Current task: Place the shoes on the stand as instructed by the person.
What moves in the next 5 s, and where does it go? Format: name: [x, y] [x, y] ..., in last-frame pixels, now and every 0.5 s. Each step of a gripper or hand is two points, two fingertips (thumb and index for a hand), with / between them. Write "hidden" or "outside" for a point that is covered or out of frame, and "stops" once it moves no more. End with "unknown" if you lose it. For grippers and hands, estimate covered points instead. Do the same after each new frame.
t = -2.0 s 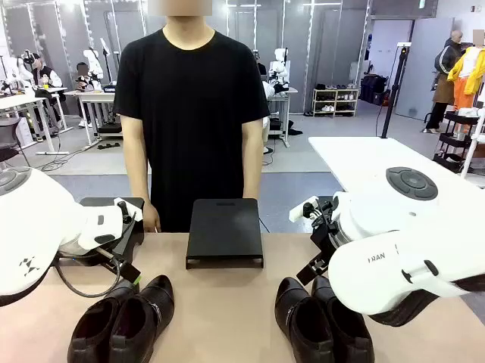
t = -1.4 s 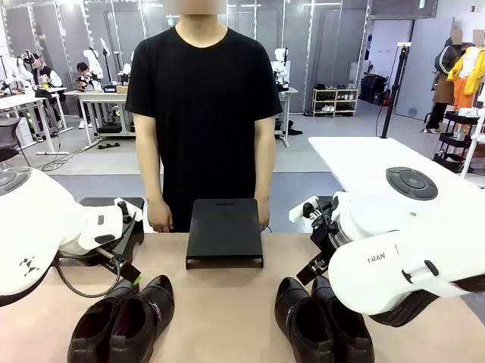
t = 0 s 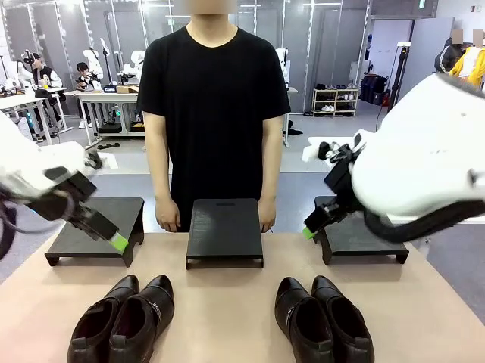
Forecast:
hand on the left: [180, 226]/[174, 232] [182, 227]/[177, 232] [186, 228]/[181, 233] [191, 228]/[185, 233] [196, 227]/[190, 232] [202, 226]/[197, 232] [196, 230]/[190, 238] [181, 235]/[174, 242] [179, 237]/[173, 243] [187, 235]/[180, 241] [196, 234]/[190, 240]
hand on the right: [260, 226]/[264, 232] [259, 227]/[263, 232] [262, 229]/[267, 233] [268, 229]/[273, 233] [272, 227]/[277, 232] [277, 215]/[279, 223] [291, 184]/[300, 190] [290, 174]/[308, 182] [291, 170]/[313, 179] [293, 170]/[315, 179] [295, 170]/[317, 178]
robot's left gripper: [121, 245]/[101, 236] [30, 215]/[35, 222] outside outside outside stops
robot's right gripper: [335, 222]/[308, 234] [392, 213]/[380, 205] outside outside outside outside outside outside outside outside outside

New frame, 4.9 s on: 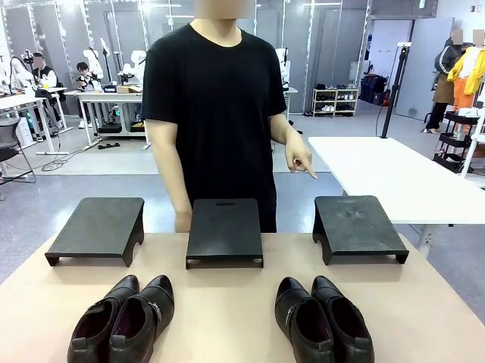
pair of black dress shoes: [324, 324] [324, 324] [324, 324] [324, 324] [324, 324] [324, 324] [324, 324] [324, 323] [324, 323] [331, 302] [337, 290]
hand on the left: [192, 234]/[186, 240] [206, 231]/[200, 238] [204, 229]/[197, 236] [202, 229]/[196, 235] [198, 227]/[192, 233] [195, 228]/[189, 234] stops
robot's right gripper: outside [435, 247]/[411, 224] [385, 289]/[350, 278] [368, 307]/[328, 301] [356, 315]/[316, 311] [351, 319]/[310, 318] [335, 332]/[322, 332] [326, 337]/[326, 337] [328, 336]/[324, 336] [335, 309]/[330, 309] [342, 294]/[338, 294]

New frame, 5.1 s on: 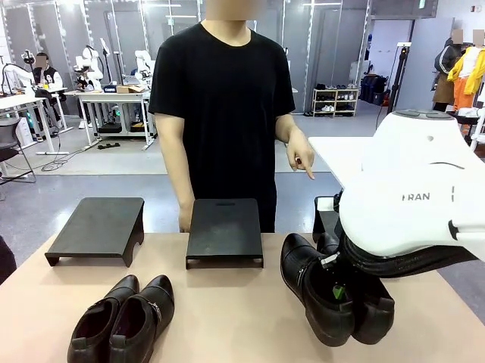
pair of black dress shoes: [338, 289] [344, 278] [359, 227] [368, 200] [365, 199] [360, 202] [359, 207] [358, 210] [356, 212] [355, 213] [356, 217]
hand on the left: [193, 229]/[187, 235] [195, 229]/[188, 235] [197, 229]/[190, 235] [199, 228]/[193, 235] [202, 228]/[196, 235] [205, 228]/[199, 234] stops
robot's right gripper: [342, 295]/[338, 295] [345, 294]/[341, 294] [363, 233]/[359, 233] [374, 202]/[370, 202] [368, 203]/[365, 203] [364, 209]/[361, 209] [364, 213]/[361, 213] [363, 216]/[360, 216] [360, 216]/[357, 216] [361, 218]/[356, 218] [372, 211]/[347, 211]

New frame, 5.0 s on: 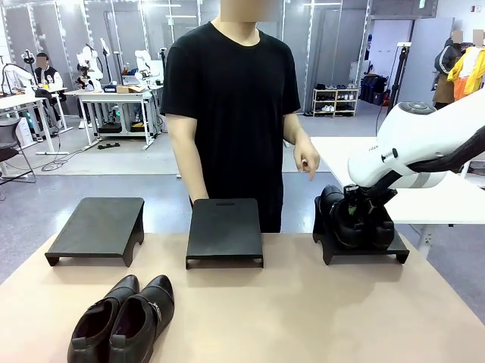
hand on the left: [209, 228]/[203, 234] [207, 227]/[201, 233] [204, 225]/[198, 232] [202, 224]/[196, 230] [200, 220]/[195, 226] [193, 224]/[188, 229] [190, 229]/[184, 234] [191, 225]/[186, 231] [183, 190]/[179, 196] [180, 124]/[167, 125] [209, 168]/[208, 189]
hand on the right: [300, 170]/[311, 181] [294, 204]/[300, 207] [295, 208]/[298, 212] [296, 213]/[296, 217] [292, 218]/[293, 222] [277, 223]/[282, 225] [269, 226]/[275, 227] [277, 226]/[282, 226] [287, 229]/[292, 231] [291, 228]/[296, 230] [271, 224]/[276, 226]
robot's right gripper: [372, 211]/[347, 211] [376, 208]/[347, 207] [377, 208]/[347, 207] [377, 208]/[347, 208] [376, 208]/[346, 207] [390, 198]/[357, 193] [442, 217]/[418, 201] outside outside stops

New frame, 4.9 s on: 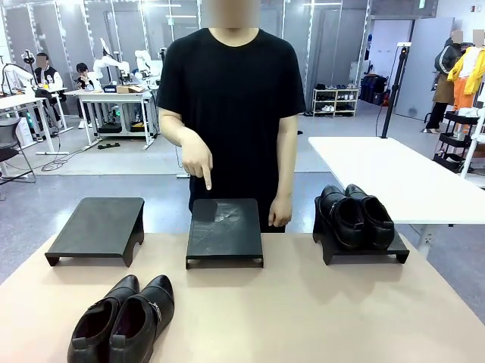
hand on the left: [211, 168]/[209, 189] [205, 169]/[203, 191] [209, 173]/[206, 190] [211, 173]/[207, 186] [210, 168]/[204, 181] [212, 165]/[205, 178] [208, 164]/[202, 176] stops
hand on the right: [270, 224]/[275, 226] [274, 223]/[279, 225] [275, 223]/[281, 225] [281, 222]/[286, 225] [289, 222]/[293, 225] [291, 222]/[296, 225] [275, 223]/[280, 226] [269, 224]/[274, 227] stops
robot's left gripper: outside outside outside outside outside [54, 245]/[31, 260] [65, 251]/[41, 264] [74, 252]/[46, 266] [113, 273]/[72, 286] [124, 296]/[83, 307] [131, 310]/[89, 321]

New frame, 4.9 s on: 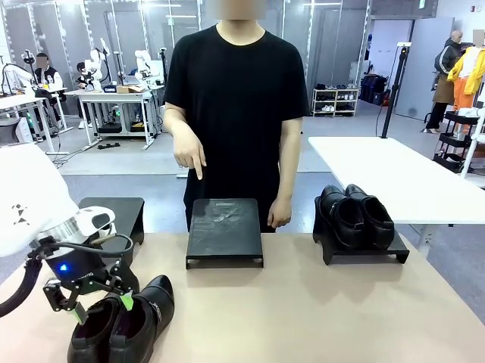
pair of black dress shoes: [122, 322] [122, 322] [122, 322] [121, 322] [119, 318] [114, 302] [120, 294] [125, 285] [158, 254] [190, 223] [209, 207]
robot's left gripper: [130, 307]/[88, 319] [133, 315]/[92, 324] [124, 331]/[114, 333] [122, 337]/[112, 339] [119, 334]/[115, 334] [111, 310]/[107, 310] [109, 312]/[105, 313] [126, 293]/[122, 293] [171, 245]/[167, 246] [194, 218]/[191, 218] [211, 214]/[207, 214]

